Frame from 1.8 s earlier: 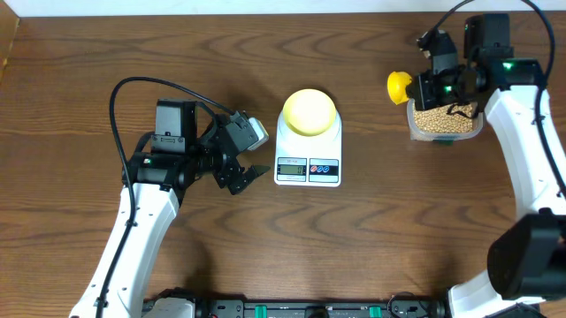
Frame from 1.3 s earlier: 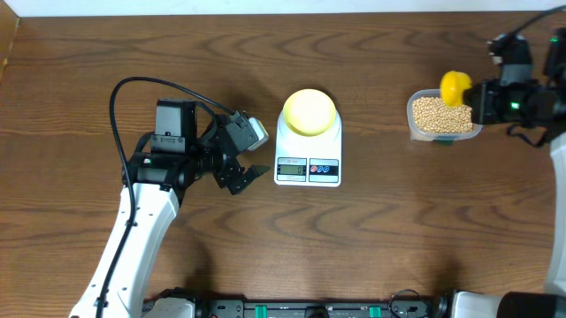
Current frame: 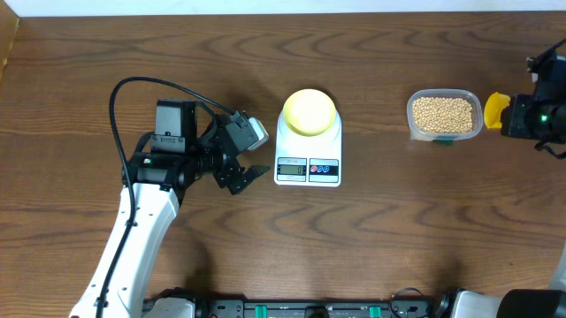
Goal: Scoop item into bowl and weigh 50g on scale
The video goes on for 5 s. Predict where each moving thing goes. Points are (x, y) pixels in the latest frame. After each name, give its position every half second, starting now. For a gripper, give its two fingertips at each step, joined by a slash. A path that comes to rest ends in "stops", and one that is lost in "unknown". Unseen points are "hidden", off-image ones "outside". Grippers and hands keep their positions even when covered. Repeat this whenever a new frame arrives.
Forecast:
yellow scoop: (500, 111) (495, 112) (483, 104) (477, 103) (470, 105) (462, 108) (453, 111) (451, 113) (459, 115) (466, 116) (472, 110)
robot's right gripper: (504, 114)/(504, 114) (500, 114)/(500, 114) (486, 104)/(486, 104) (478, 103)/(478, 103) (477, 106)/(477, 106) (459, 113)/(459, 113) (449, 118)/(449, 118) (450, 120)/(450, 120) (468, 119)/(468, 119) (483, 127)/(483, 127) (489, 121)/(489, 121)

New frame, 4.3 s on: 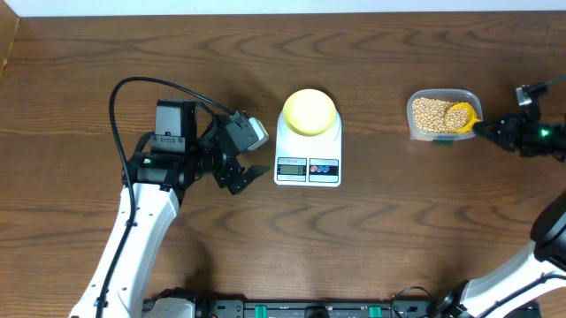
yellow scoop: (464, 118) (470, 113) (475, 107) (478, 103) (478, 103) (471, 101) (453, 98) (433, 96) (414, 95) (397, 93) (373, 86)
robot's right gripper: (475, 127)/(475, 127) (490, 123)/(490, 123) (490, 117)/(490, 117) (490, 116)/(490, 116) (490, 116)/(490, 116) (483, 114)/(483, 114) (466, 111)/(466, 111) (444, 107)/(444, 107) (425, 106)/(425, 106) (411, 105)/(411, 105) (389, 96)/(389, 96)

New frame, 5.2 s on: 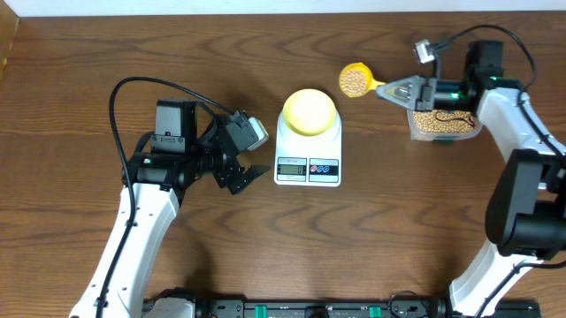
yellow scoop: (361, 81) (316, 92) (316, 94) (316, 96) (317, 98) (322, 89) (386, 88) (439, 96) (454, 105) stops
robot's right gripper: (375, 90)/(375, 90) (329, 99)/(329, 99) (322, 100)/(322, 100) (328, 96)/(328, 96) (320, 97)/(320, 97) (322, 95)/(322, 95) (388, 84)/(388, 84) (449, 98)/(449, 98) (454, 108)/(454, 108) (456, 114)/(456, 114) (454, 122)/(454, 122)

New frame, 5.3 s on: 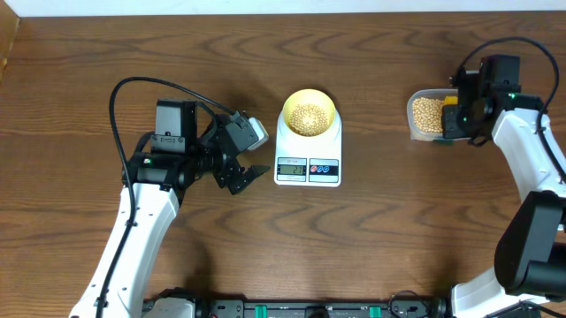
yellow scoop: (451, 108) (444, 108) (447, 108) (456, 104) (458, 94) (412, 87) (357, 92) (321, 103) (310, 106) (311, 100) (327, 92)
robot's right gripper: (451, 123)/(451, 123) (444, 122)/(444, 122) (438, 127)/(438, 127) (461, 122)/(461, 122) (467, 112)/(467, 112) (418, 106)/(418, 106) (365, 109)/(365, 109) (329, 119)/(329, 119) (318, 120)/(318, 120) (320, 112)/(320, 112) (320, 104)/(320, 104)

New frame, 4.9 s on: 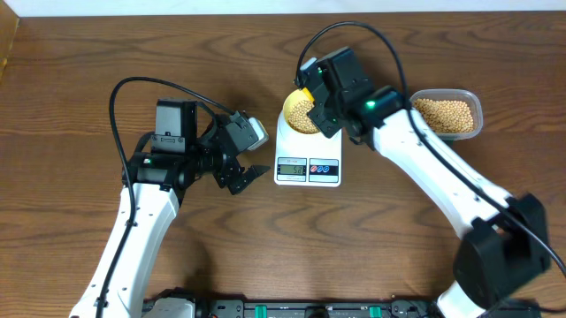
yellow scoop: (311, 95) (391, 81) (449, 96) (455, 101) (439, 78) (420, 49) (375, 35) (317, 64) (313, 93) (312, 98) (310, 97)
robot's right gripper: (319, 106)/(319, 106) (379, 94)/(379, 94) (465, 107)/(465, 107) (457, 113)/(457, 113) (469, 71)/(469, 71) (427, 68)/(427, 68) (378, 44)/(378, 44) (321, 75)/(321, 75) (326, 100)/(326, 100) (323, 106)/(323, 106) (320, 106)/(320, 106)

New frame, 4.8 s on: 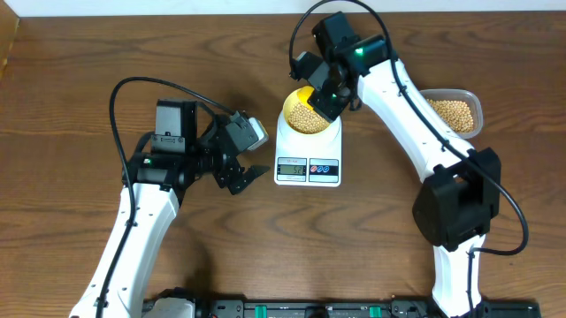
yellow scoop: (310, 98) (310, 96) (303, 99) (305, 98) (305, 102) (300, 108) (306, 103) (309, 99) (312, 95) (314, 91) (316, 83)
robot's right gripper: (320, 106)/(320, 106) (321, 106)/(321, 106) (317, 108)/(317, 108) (320, 107)/(320, 107) (322, 112)/(322, 112) (312, 119)/(312, 119) (317, 107)/(317, 107) (323, 101)/(323, 101) (327, 101)/(327, 101) (328, 96)/(328, 96) (331, 88)/(331, 88)

